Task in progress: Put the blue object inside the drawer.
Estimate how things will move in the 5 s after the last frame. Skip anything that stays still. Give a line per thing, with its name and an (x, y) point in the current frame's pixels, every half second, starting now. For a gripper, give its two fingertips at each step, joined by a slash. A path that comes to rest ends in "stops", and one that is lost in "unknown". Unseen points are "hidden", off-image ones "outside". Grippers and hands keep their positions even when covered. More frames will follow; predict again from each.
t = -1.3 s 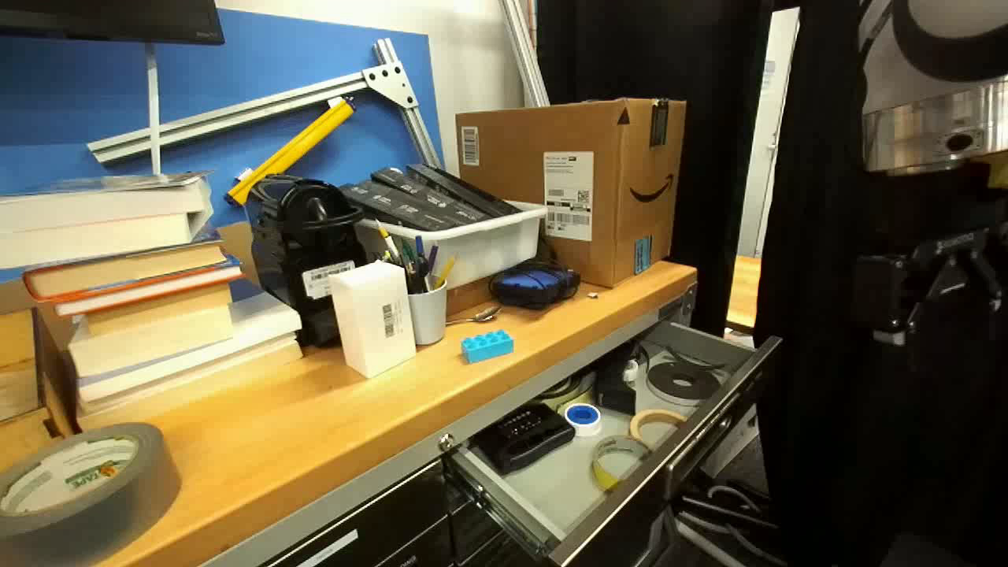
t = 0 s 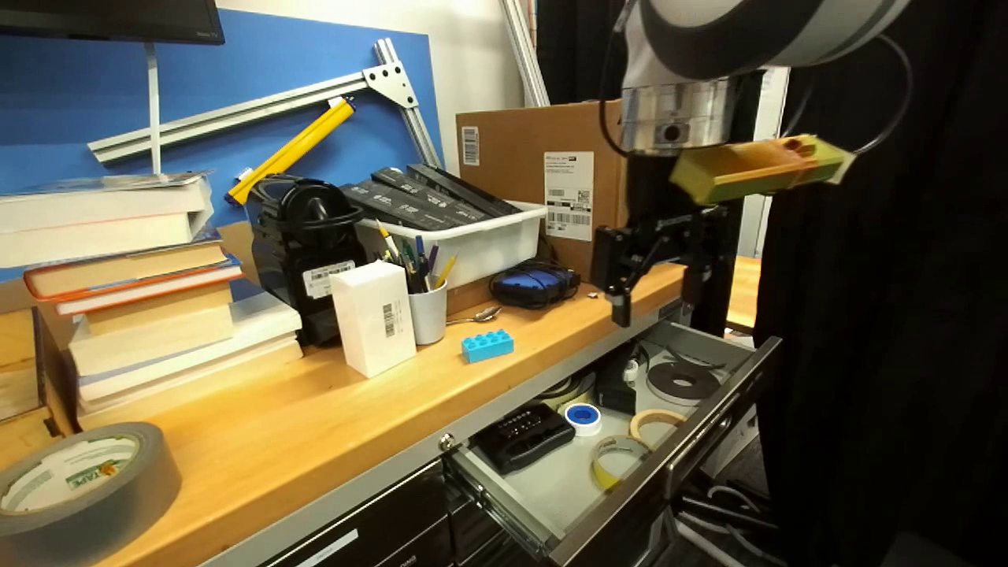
blue toy brick: (487, 345) (488, 345) (489, 345) (497, 346) (532, 349) (569, 357) (623, 417) (624, 451) (622, 461) (622, 461) hidden
black-fronted metal drawer: (621, 439) (621, 439) (621, 439) (621, 439) (621, 439) (621, 439) (621, 439) (621, 439) (621, 439) (619, 439) (591, 431)
gripper: (686, 302)/(623, 323) (589, 322)/(530, 341) (547, 338)/(490, 358) (525, 345)/(469, 366) (513, 345)/(469, 360) (596, 354)/(559, 374) (655, 418)/(615, 438) (650, 421)/(593, 442) (744, 408)/(694, 442) (782, 473)/(742, 520) (718, 493)/(663, 529)

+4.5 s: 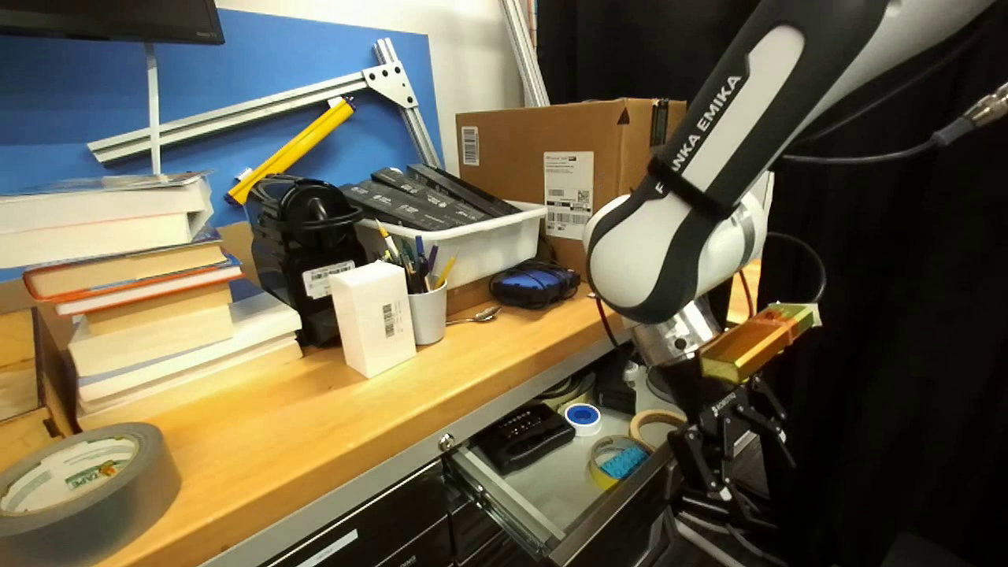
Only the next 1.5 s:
black-fronted metal drawer: (621, 439) (593, 431) (565, 423) (539, 416)
gripper: (785, 469)/(744, 516) (724, 494)/(670, 531) (642, 465)/(583, 488) (603, 425)/(547, 443)

